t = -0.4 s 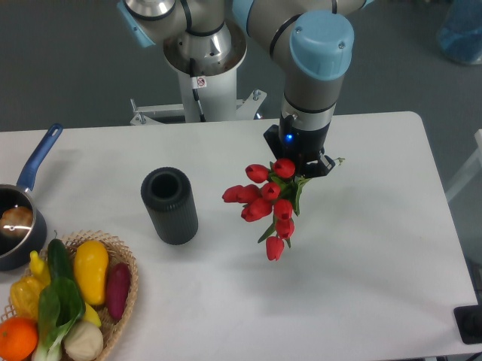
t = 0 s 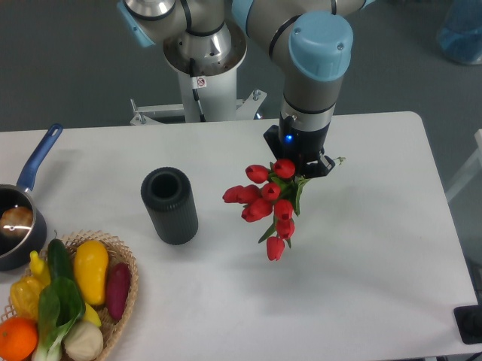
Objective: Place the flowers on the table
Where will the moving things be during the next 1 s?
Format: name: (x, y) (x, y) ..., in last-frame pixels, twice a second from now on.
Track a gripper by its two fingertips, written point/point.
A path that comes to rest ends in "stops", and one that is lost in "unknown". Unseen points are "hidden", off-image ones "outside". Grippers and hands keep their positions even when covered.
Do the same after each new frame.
red tulip bouquet: (274, 200) (263, 231) (254, 247)
black robot gripper: (297, 174)/(305, 180) (283, 194)/(292, 199) (268, 191)/(294, 208)

